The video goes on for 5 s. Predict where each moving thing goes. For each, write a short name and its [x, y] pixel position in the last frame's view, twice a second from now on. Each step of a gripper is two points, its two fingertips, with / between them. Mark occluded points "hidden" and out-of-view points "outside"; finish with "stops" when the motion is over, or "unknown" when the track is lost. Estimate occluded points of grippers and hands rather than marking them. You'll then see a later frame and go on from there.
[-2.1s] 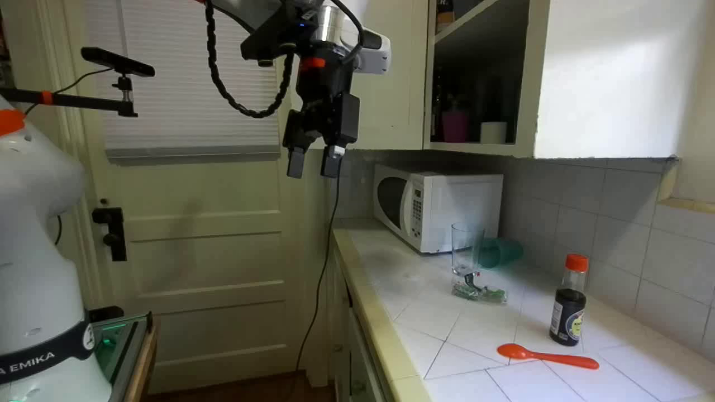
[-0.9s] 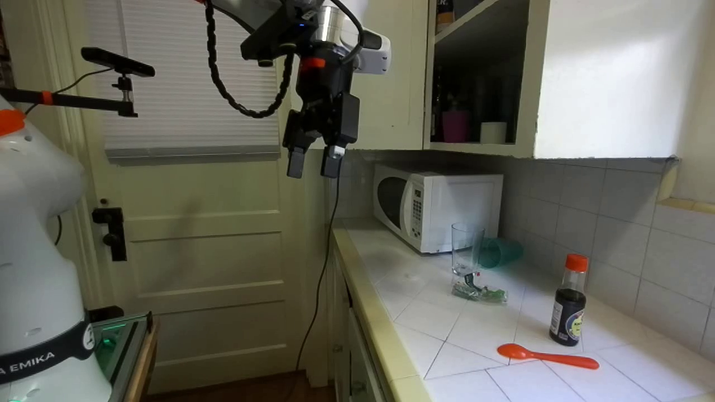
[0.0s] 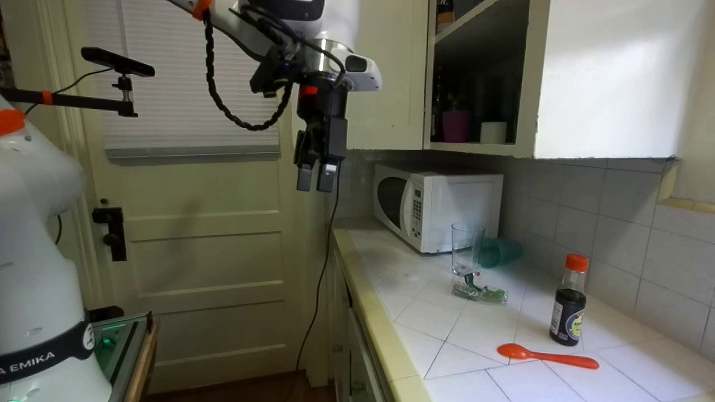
gripper: [324, 191]/[304, 192] [305, 233]/[295, 226] [292, 261]/[284, 249] [307, 274]/[300, 258] [299, 329]/[296, 305] [285, 355]/[283, 328] [302, 352]/[302, 326] [315, 378]/[318, 351] [313, 396]/[313, 373] [327, 387]/[322, 363] outside/[324, 373]

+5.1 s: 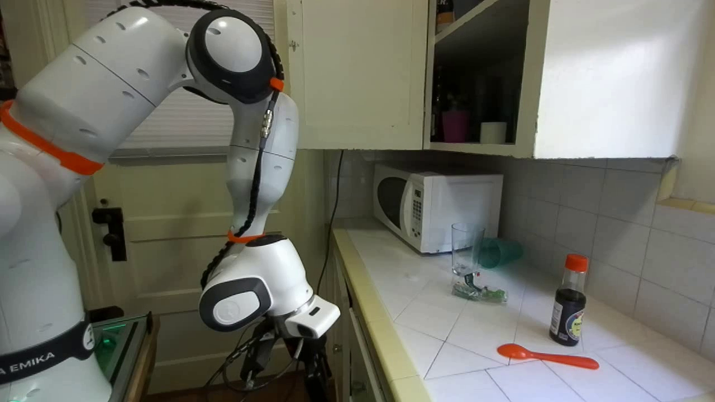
gripper: outside/[327, 377] outside/[339, 374] [354, 399]/[348, 369] [354, 398]/[351, 377] outside/[351, 388] outside/[350, 379] outside/[356, 377] [360, 401]/[358, 388] [357, 400]/[355, 389] [347, 401]/[345, 389] outside/[317, 387]

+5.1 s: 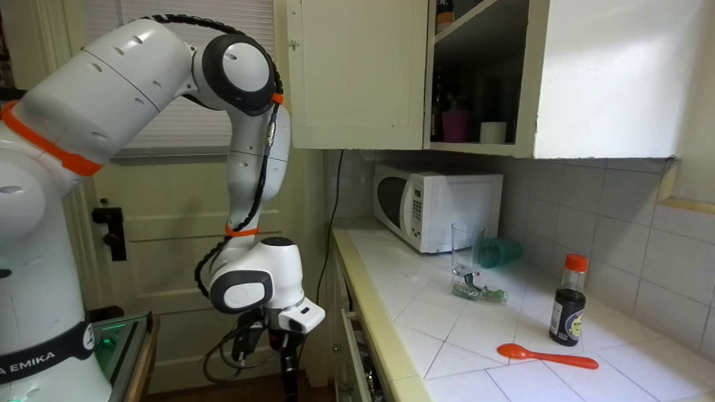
gripper: [294, 400]/[292, 379] [260, 397]/[263, 373] [298, 381]/[288, 369] [317, 366]/[302, 359] [319, 363]/[292, 364] [324, 363]/[291, 375] [335, 342]/[305, 365] [339, 324]/[313, 349] [340, 337]/[311, 361] [349, 347]/[319, 371] [360, 351]/[331, 376]

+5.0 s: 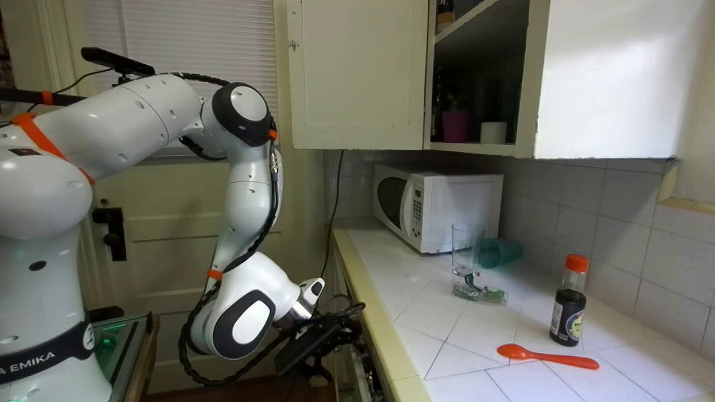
white kitchen drawer: [361, 364] [361, 364] [360, 364] [351, 364] [336, 364] stops
gripper: [360, 351]/[331, 376] [362, 357]/[331, 378] [357, 349]/[325, 367] [339, 339]/[308, 355] [310, 348]/[277, 361] [301, 359]/[266, 369] [308, 367]/[275, 375] [318, 355]/[289, 358] [320, 343]/[291, 346] [317, 329]/[289, 327] [325, 333]/[302, 318]

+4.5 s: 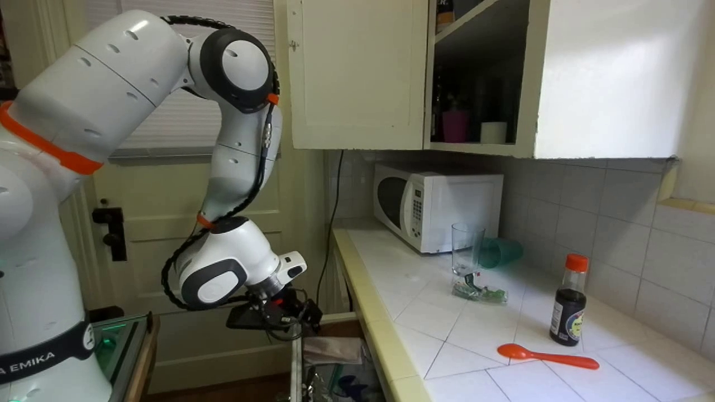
gripper: [317, 330]/[289, 329] [324, 331]/[301, 318] [324, 356]/[310, 332] [318, 357]/[305, 331] [317, 375]/[310, 343] [313, 391]/[314, 357] [311, 384]/[306, 352] [304, 367]/[291, 338] [290, 373]/[276, 342] [314, 370]/[300, 341] [322, 362]/[310, 335]

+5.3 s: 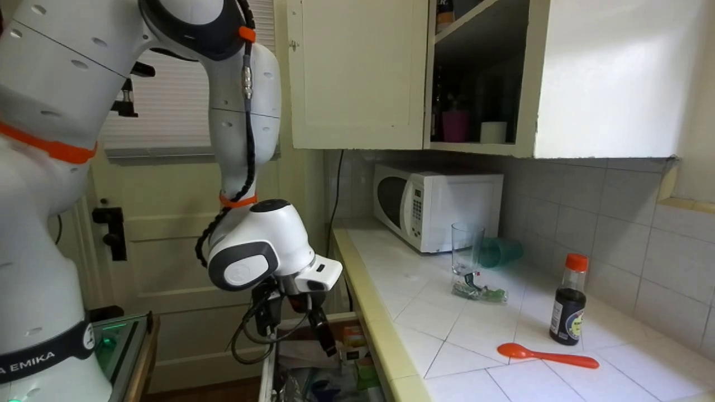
gripper: [332, 353]/[321, 328] [345, 331]/[334, 309] [357, 319]/[350, 297] [357, 319]/[351, 297] [357, 319]/[351, 297] [370, 316]/[367, 293] [386, 314]/[387, 289] [407, 251]/[403, 238] [411, 184]/[403, 184] [432, 140]/[423, 148] [455, 65]/[437, 86]

